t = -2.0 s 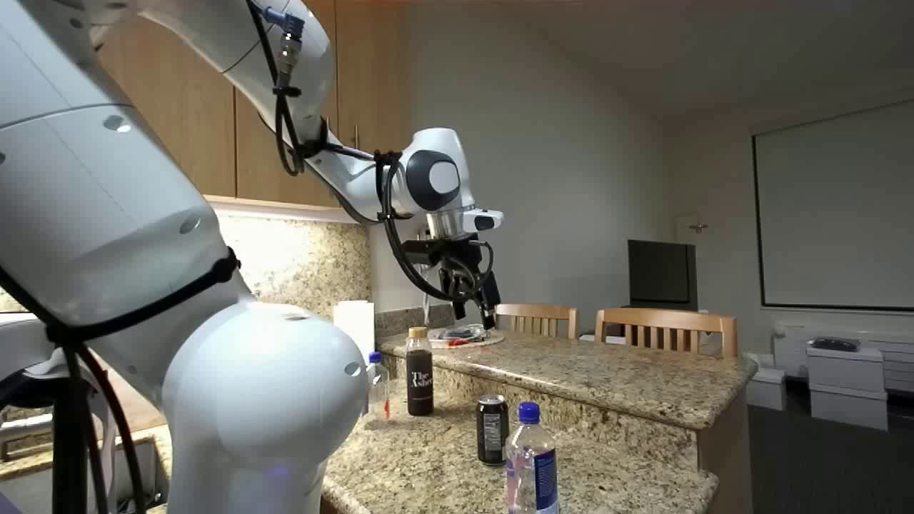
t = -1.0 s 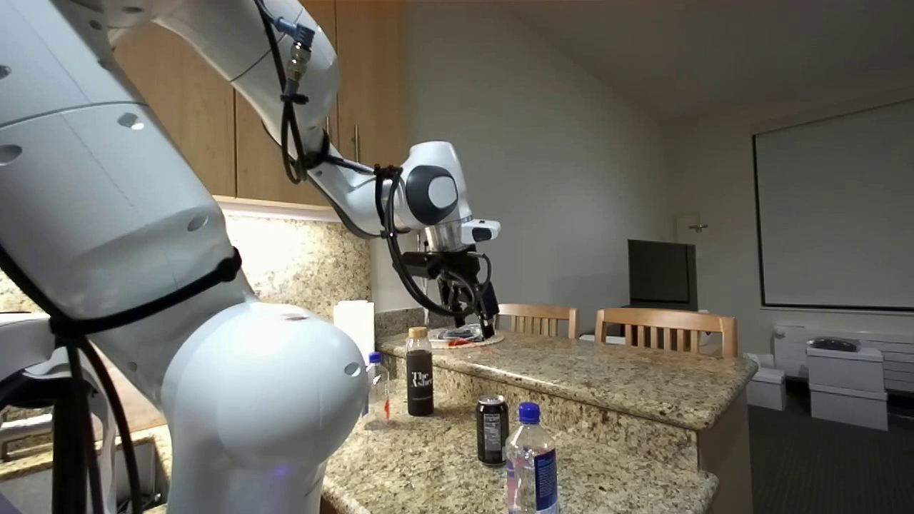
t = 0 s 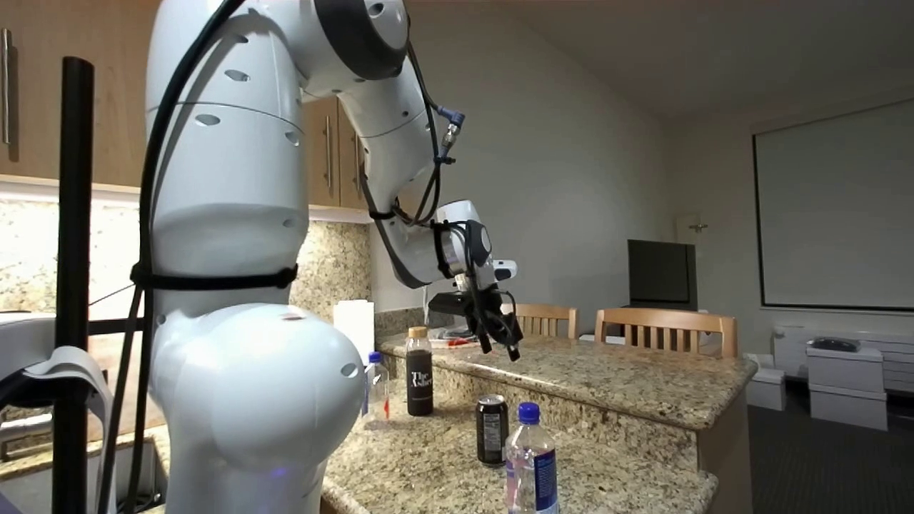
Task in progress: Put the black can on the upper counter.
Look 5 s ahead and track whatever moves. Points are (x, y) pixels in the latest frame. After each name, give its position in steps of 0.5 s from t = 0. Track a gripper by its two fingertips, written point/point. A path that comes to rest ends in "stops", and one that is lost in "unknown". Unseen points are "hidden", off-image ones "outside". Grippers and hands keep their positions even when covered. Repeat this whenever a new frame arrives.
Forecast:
black can: (493, 430) (493, 430) (493, 430) (493, 430) (493, 430) (493, 430) (493, 430) (493, 430) (491, 426) (487, 421) (491, 404)
gripper: (515, 358)/(489, 352) (516, 356)/(490, 350) (516, 356)/(491, 350) (498, 360)/(473, 358) (494, 372)/(470, 374) (502, 405)/(478, 396) (508, 416)/(484, 401) (508, 428)/(486, 409) (508, 431)/(491, 416) (506, 428)/(490, 415) (505, 409)/(489, 401)

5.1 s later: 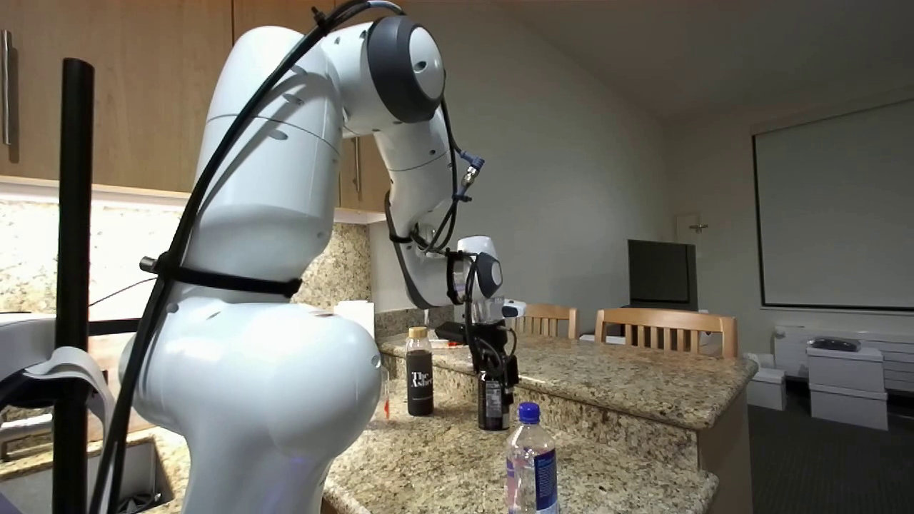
black can: (493, 400) (513, 361) (546, 333) (581, 325) (600, 340) (600, 347) (602, 351) stops
gripper: (508, 404)/(492, 396) (527, 361)/(512, 356) (557, 333)/(544, 328) (595, 325)/(583, 316) (612, 340)/(601, 331) (612, 351)/(604, 340) (613, 356)/(606, 345) (614, 357)/(608, 345) (614, 357)/(608, 345) (618, 356)/(610, 341) (615, 347)/(606, 331)

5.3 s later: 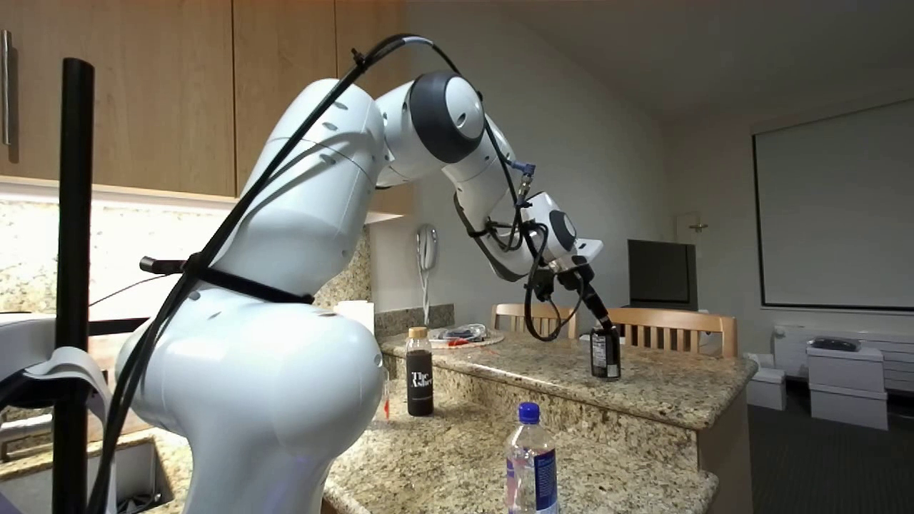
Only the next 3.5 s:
gripper: (609, 329)/(599, 315) (579, 289)/(570, 280) (504, 315)/(495, 313) (496, 362)/(475, 360) (505, 385)/(471, 377) (498, 358)/(461, 348) (499, 329)/(462, 323) (494, 327)/(459, 323)

